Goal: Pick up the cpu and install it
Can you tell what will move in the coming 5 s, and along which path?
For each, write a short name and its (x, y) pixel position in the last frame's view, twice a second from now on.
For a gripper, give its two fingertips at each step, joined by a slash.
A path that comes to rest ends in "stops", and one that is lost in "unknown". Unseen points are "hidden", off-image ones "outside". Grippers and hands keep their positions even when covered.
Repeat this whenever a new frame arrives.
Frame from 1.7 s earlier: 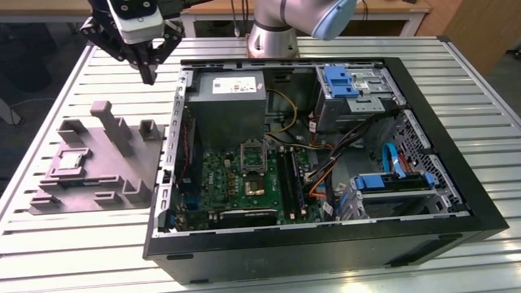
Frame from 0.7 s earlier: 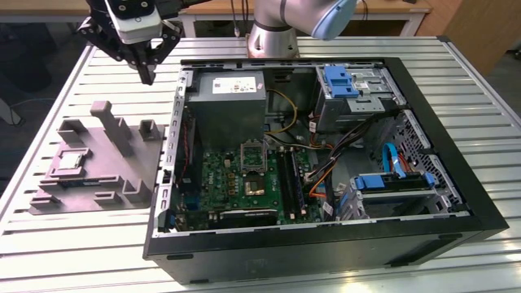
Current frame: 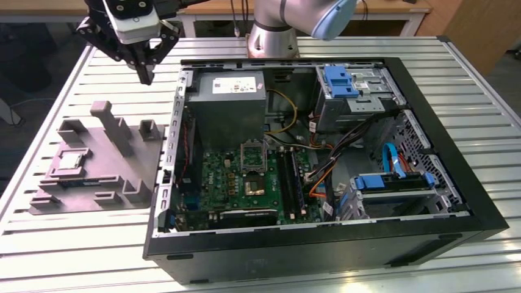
gripper: (150, 85)/(150, 85) (149, 85)/(148, 85) (148, 85)/(148, 85) (146, 86)/(146, 86) (143, 86)/(142, 86) (141, 86)/(140, 86) (140, 86)/(139, 86) (138, 86)/(138, 86) stops

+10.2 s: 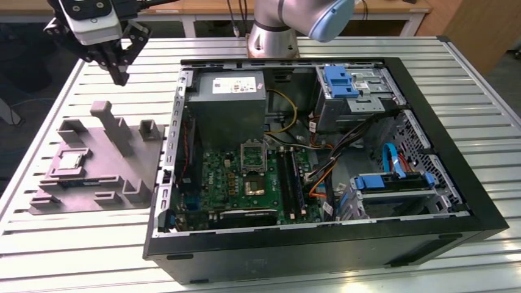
gripper: (125, 87)/(124, 87) (123, 87)/(122, 87) (122, 87)/(122, 87) (121, 87)/(121, 87) (120, 87)/(120, 87) (115, 87)/(115, 87) (109, 87)/(109, 87) stops

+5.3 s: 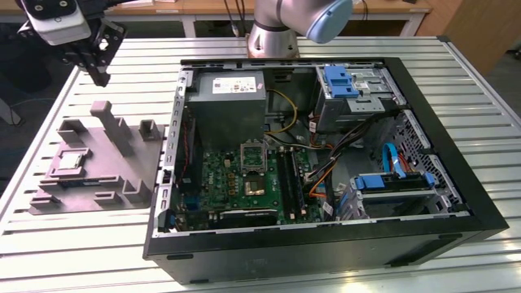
gripper: (106, 88)/(106, 88) (98, 88)/(97, 88) (86, 89)/(85, 89) (71, 90)/(71, 90) (61, 90)/(61, 90) (56, 91)/(55, 91) (41, 92)/(41, 92) (27, 92)/(27, 92) (16, 93)/(16, 93) stops

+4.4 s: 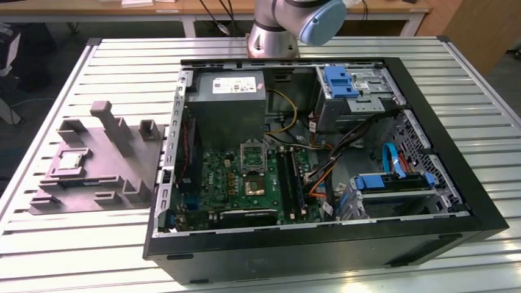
gripper: (15, 93)/(15, 93) (15, 93)/(15, 93) (15, 93)/(14, 93) (21, 93)/(8, 93) (27, 92)/(0, 92) (31, 91)/outside stops

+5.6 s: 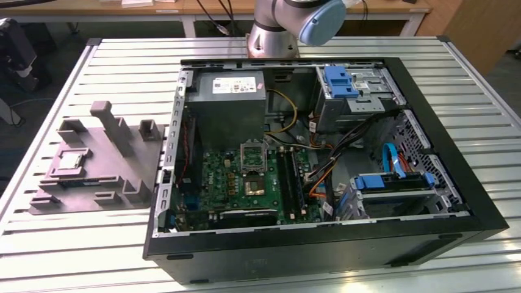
gripper: (34, 93)/outside (34, 94)/outside (35, 94)/outside (35, 95)/outside (36, 96)/outside (37, 96)/outside (37, 97)/outside (37, 97)/outside (44, 104)/(4, 105) (46, 107)/(7, 108) (50, 111)/(11, 112)

